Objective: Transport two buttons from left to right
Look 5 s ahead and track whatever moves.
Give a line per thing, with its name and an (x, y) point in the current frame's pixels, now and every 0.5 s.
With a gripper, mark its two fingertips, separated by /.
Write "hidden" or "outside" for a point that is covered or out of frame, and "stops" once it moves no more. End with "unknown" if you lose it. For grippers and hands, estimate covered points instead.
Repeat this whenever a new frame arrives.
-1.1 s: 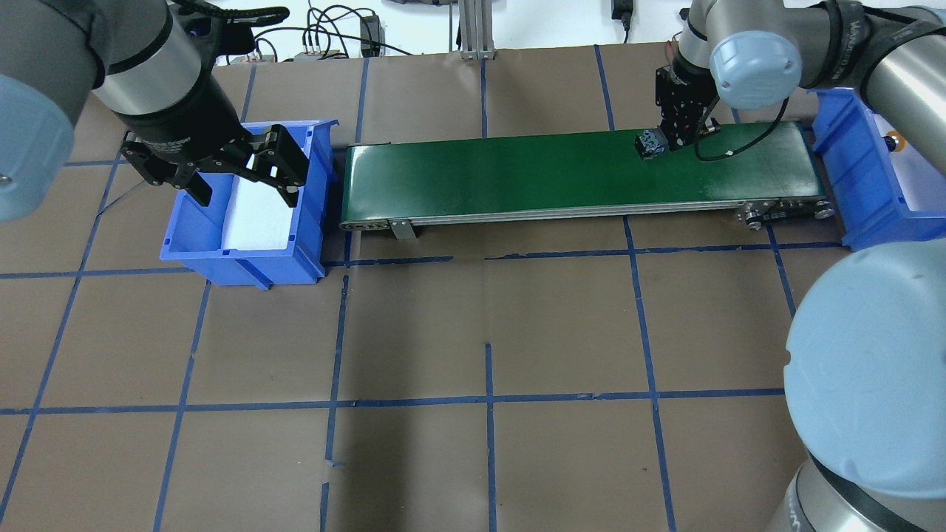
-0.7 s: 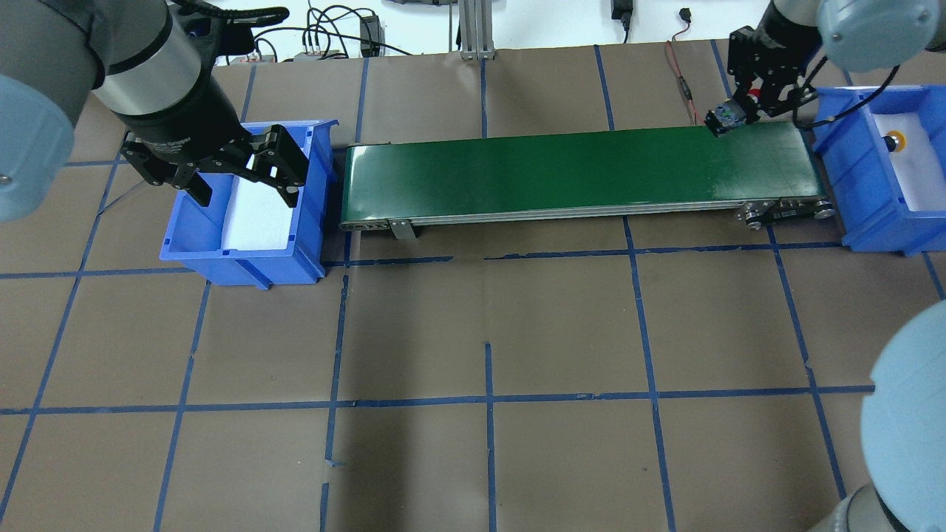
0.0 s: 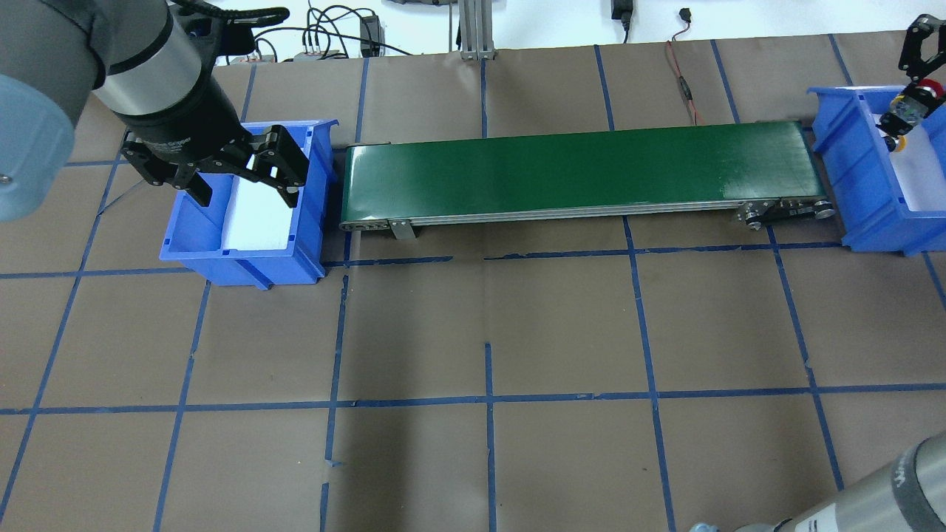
red-capped push button: (909, 108) (936, 142) (937, 154) (933, 163) (913, 154) stops
robot's left gripper: (213, 199)/(292, 199) (213, 199)/(292, 199) (213, 199)/(292, 199) (228, 180)/(305, 178) (235, 171)/(311, 168) stops
robot's right gripper: (909, 99)/(932, 111) outside (938, 137)/outside (938, 149)/outside (936, 144)/outside (935, 105)/outside (831, 57)/(901, 86) (681, 62)/(759, 86) (638, 135)/(718, 155) (674, 145)/(759, 150) (658, 153)/(741, 154)

